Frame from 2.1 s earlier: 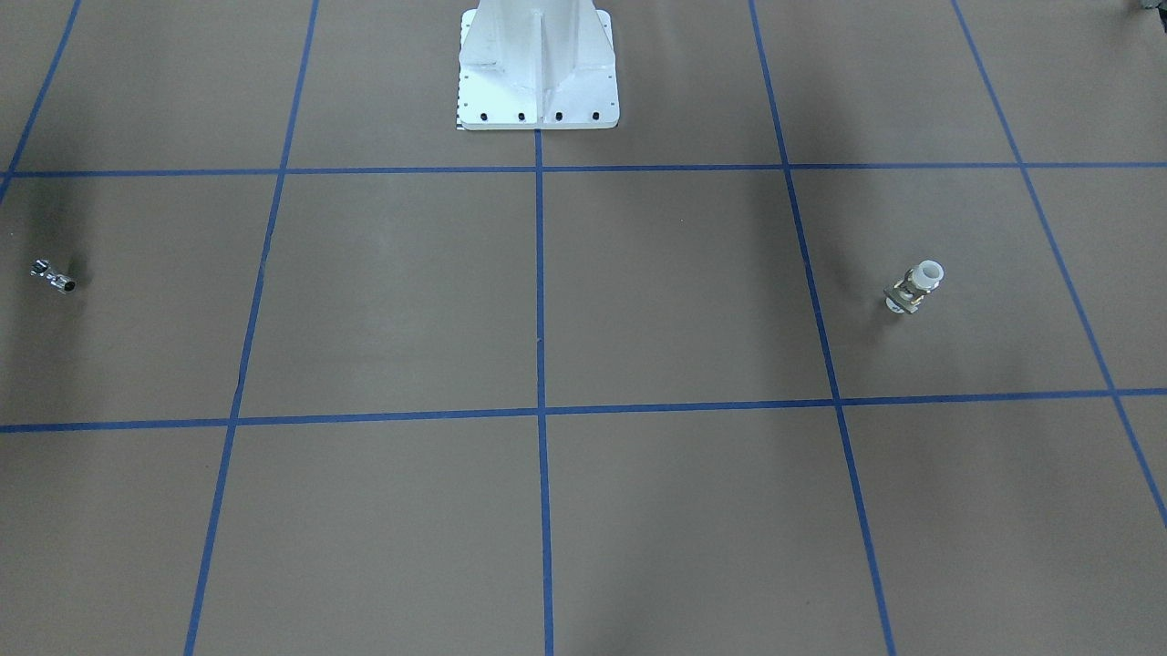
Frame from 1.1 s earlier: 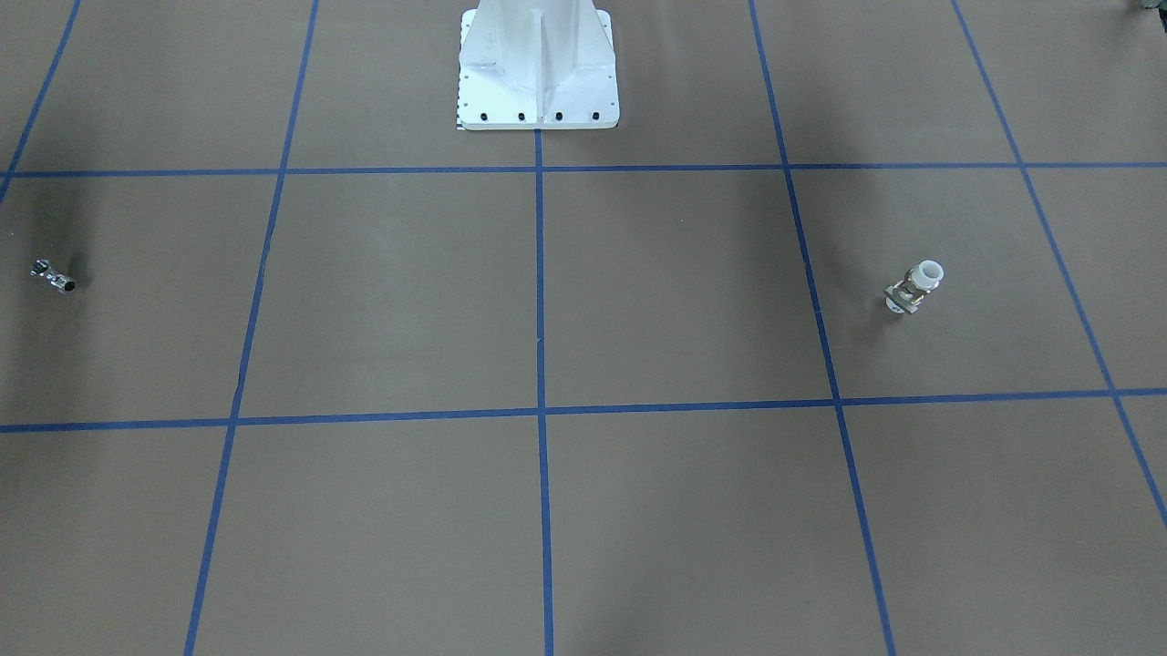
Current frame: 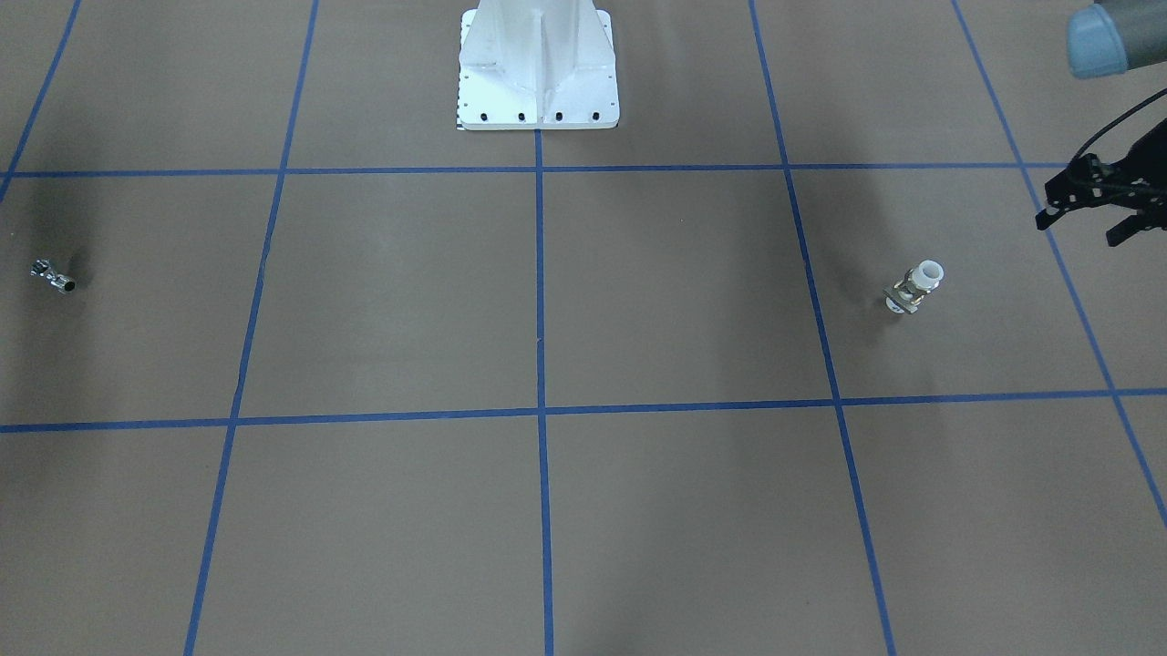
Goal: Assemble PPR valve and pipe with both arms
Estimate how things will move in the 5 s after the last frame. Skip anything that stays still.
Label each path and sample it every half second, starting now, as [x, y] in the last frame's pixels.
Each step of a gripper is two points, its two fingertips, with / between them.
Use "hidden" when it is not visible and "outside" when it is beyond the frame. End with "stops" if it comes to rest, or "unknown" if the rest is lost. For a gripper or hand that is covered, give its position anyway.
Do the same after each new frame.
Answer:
white PPR valve with handle: [914, 288] [914, 288] [914, 288] [914, 288] [913, 289] [911, 290] [910, 291] [867, 303] [762, 310] [629, 312] [545, 312]
robot's left gripper: [1107, 244]/[1040, 228] [1008, 264]/[944, 253] [957, 275]/[895, 267] [946, 289]/[885, 280] [943, 289]/[885, 282] [937, 288]/[890, 281] [925, 287]/[896, 284] [897, 300]/[868, 296] [756, 295]/[726, 294] [620, 296]/[590, 299] [559, 302]/[529, 306]

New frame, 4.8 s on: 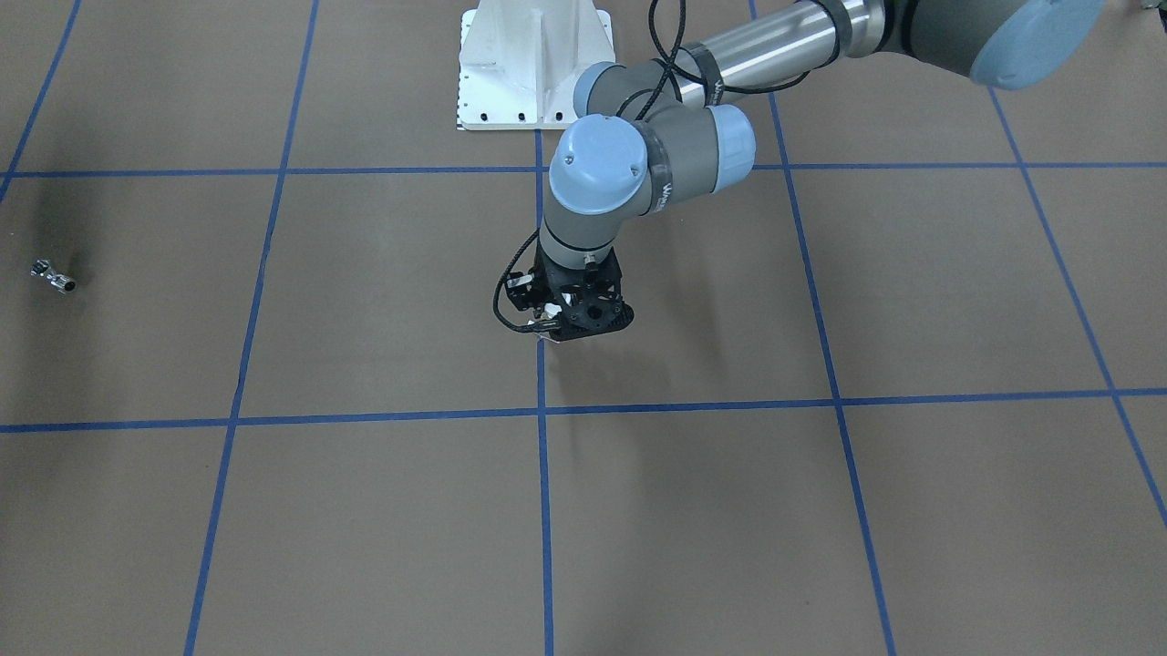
robot's left gripper: [572, 304]/[542, 308] [554, 298]/[524, 303] [553, 300]/[523, 304] [554, 300]/[520, 304] [563, 298]/[510, 304] [575, 280]/[507, 286] [703, 213]/[630, 208] [941, 208]/[861, 194] outside/[1094, 199] outside/[1131, 191] outside/[1130, 189]
robot's right gripper: outside outside outside outside outside outside outside [17, 267]/outside [77, 261]/[4, 272] stops

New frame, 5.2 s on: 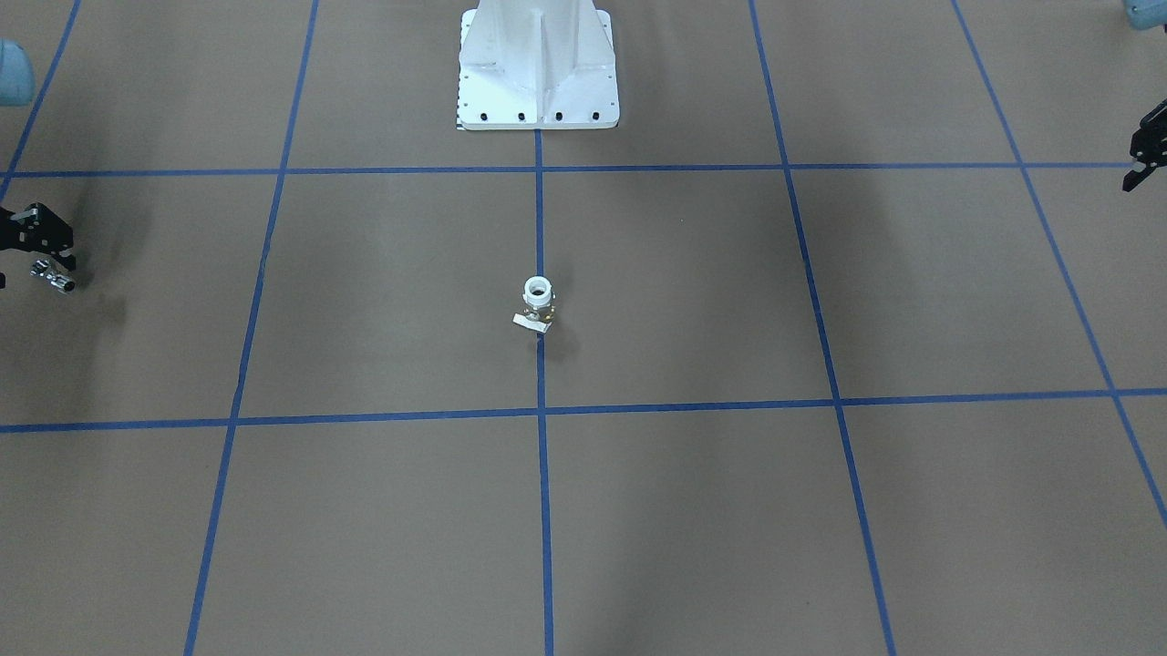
small metal pipe fitting: [53, 275] [53, 275] [53, 275] [55, 275] [57, 276] [81, 293] [132, 297] [233, 276] [334, 258] [427, 266] [520, 274]
robot's left gripper: outside/[1129, 189] outside/[1128, 189] outside/[1128, 190] outside/[1128, 189] outside/[1129, 189] outside outside outside stops
robot's right gripper: [77, 260]/[11, 276] [77, 266]/[37, 276] [75, 264]/[37, 274] [68, 268]/[48, 273] [70, 268]/[49, 273] [91, 284]/[71, 290] [122, 297]/[101, 302] [204, 275]/[182, 279] [346, 253]/[324, 255] [478, 265]/[457, 263] [538, 276]/[518, 273]

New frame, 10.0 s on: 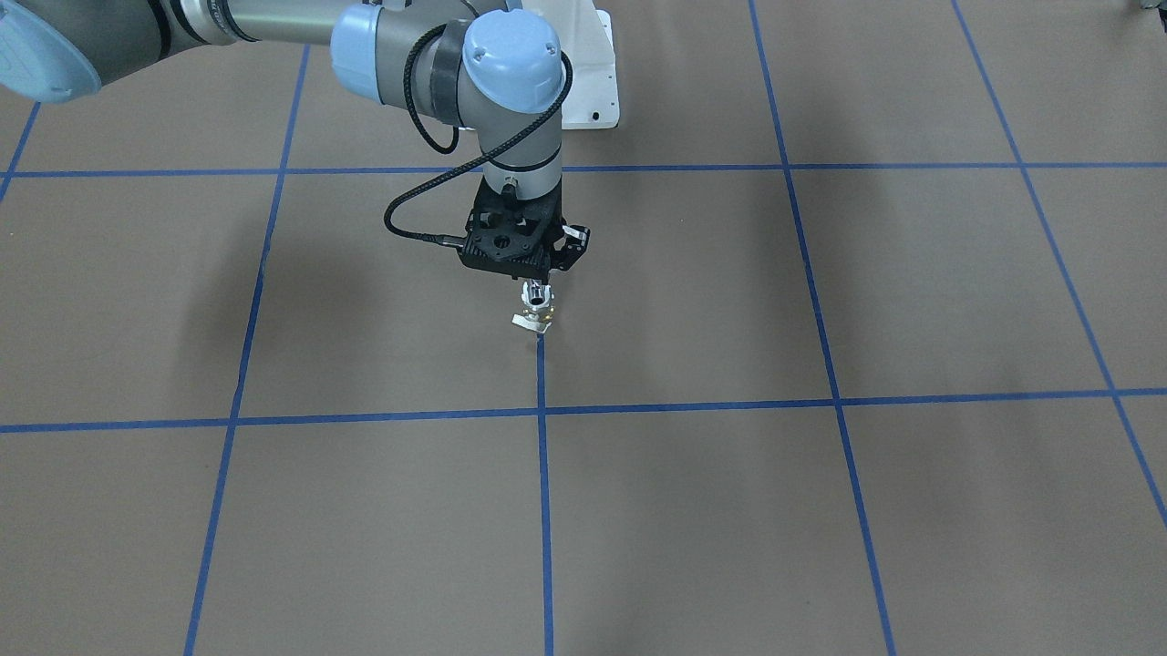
robot's right gripper: [545, 280]/[520, 275] [548, 281]/[516, 275] [563, 282]/[504, 274] [502, 315]/[422, 314] [281, 358]/[190, 373] [41, 349]/outside outside outside outside outside outside

